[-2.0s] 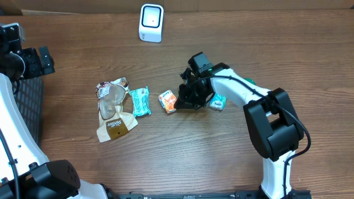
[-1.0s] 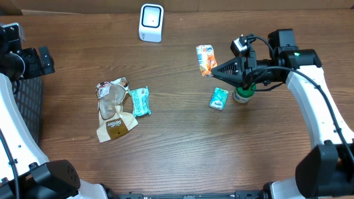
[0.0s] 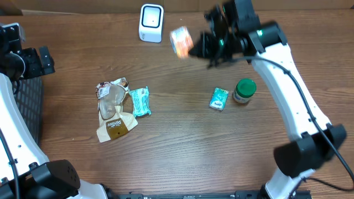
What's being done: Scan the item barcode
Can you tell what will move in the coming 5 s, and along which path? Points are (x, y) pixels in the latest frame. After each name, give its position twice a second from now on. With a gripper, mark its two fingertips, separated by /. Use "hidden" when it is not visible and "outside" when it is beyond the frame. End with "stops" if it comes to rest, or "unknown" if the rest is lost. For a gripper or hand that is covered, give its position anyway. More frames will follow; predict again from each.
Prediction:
small orange packet: (181, 42) (160, 1) hidden hidden hidden (202, 68) (208, 74) (217, 83) (217, 83) (217, 83) hidden
long teal packet: (140, 102) (140, 102) (140, 102) (140, 102) (140, 102) (140, 102) (140, 102) (140, 102) (140, 102) (139, 102) (152, 102)
robot's right gripper: (190, 49)/(190, 49) outside (164, 13)/(164, 13) (161, 17)/(161, 17) (166, 25)/(166, 25) (202, 64)/(202, 64) (219, 89)/(219, 89) (215, 85)/(227, 87) (161, 91)/(173, 89) (141, 116)/(151, 114) (168, 113)/(168, 113)

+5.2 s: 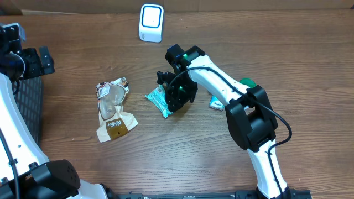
long teal packet: (160, 102) (161, 103) (161, 104) (161, 107) (163, 109) (162, 110) (162, 103) (168, 88) (170, 64) (165, 29) (156, 3)
robot's right gripper: (172, 110)/(177, 104) (167, 84)/(176, 81) (161, 89)/(167, 85) (152, 106)/(157, 101) (178, 84)/(188, 81) (168, 105)/(176, 105) (170, 104)/(170, 104) (179, 80)/(179, 80) (183, 75)/(183, 75) (173, 23)/(173, 23) outside

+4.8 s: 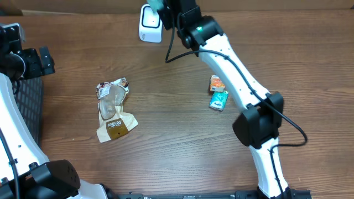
long teal packet: (156, 3) hidden (152, 3) hidden (202, 16) (225, 54) (229, 75) stops
robot's right gripper: (167, 1)/(167, 1) outside (159, 1)/(159, 1) (164, 6)/(164, 6) (202, 12)/(203, 12) (240, 58)/(240, 58) (235, 72)/(249, 77) (187, 64)/(203, 65) (132, 103)/(147, 99) (123, 112)/(135, 106) (118, 112)/(131, 106)

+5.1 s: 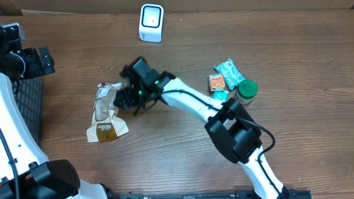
beige and brown snack pouch: (107, 113) (98, 119) (95, 121) (103, 119) (136, 109) (142, 110) (143, 111) (150, 103) (153, 90) (157, 89) (159, 72)
robot's right gripper: (117, 104)/(131, 99) (102, 103)/(121, 99) (109, 98)/(127, 97) (113, 106)/(113, 106) (132, 90)/(145, 82) (142, 109)/(158, 100) (147, 118)/(151, 117) (156, 110)/(156, 110) (162, 104)/(162, 104) (164, 105)/(164, 105) (165, 96)/(165, 96)

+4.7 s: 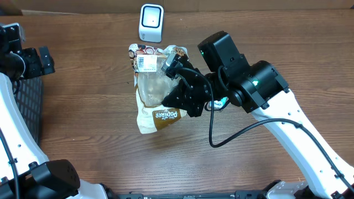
beige and brown snack pouch: (158, 88) (159, 61) (159, 34) (163, 13) (170, 16) (170, 21) (168, 18) (168, 17) (178, 25) (187, 34) (230, 82)
robot's right gripper: (165, 103)/(165, 103) (164, 89)/(164, 89) (168, 55)/(168, 55) (171, 19)/(171, 19) (186, 21)/(186, 21) (182, 23)/(182, 23) (183, 18)/(183, 18) (180, 15)/(180, 15) (178, 11)/(178, 11) (189, 55)/(189, 55) (237, 92)/(237, 92)

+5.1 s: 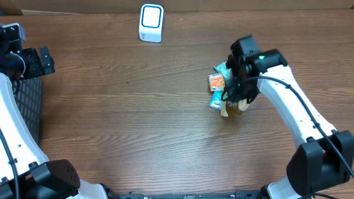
beige and brown snack pouch: (235, 88) (235, 97) stops
robot's left gripper: (20, 70)/(53, 62) (20, 70)/(53, 62) (20, 70)/(53, 62) (20, 70)/(53, 62) (20, 70)/(53, 62) (20, 70)/(53, 62) (20, 70)/(53, 62) (20, 70)/(53, 62) (20, 70)/(53, 62) (20, 70)/(53, 62) (34, 61)/(68, 57)
robot's right gripper: (236, 96)/(236, 96) (231, 98)/(257, 90) (242, 58)/(277, 56) (243, 54)/(278, 55) (275, 21)/(315, 24) (279, 61)/(314, 61) (262, 101)/(285, 102) (254, 109)/(275, 112) stops

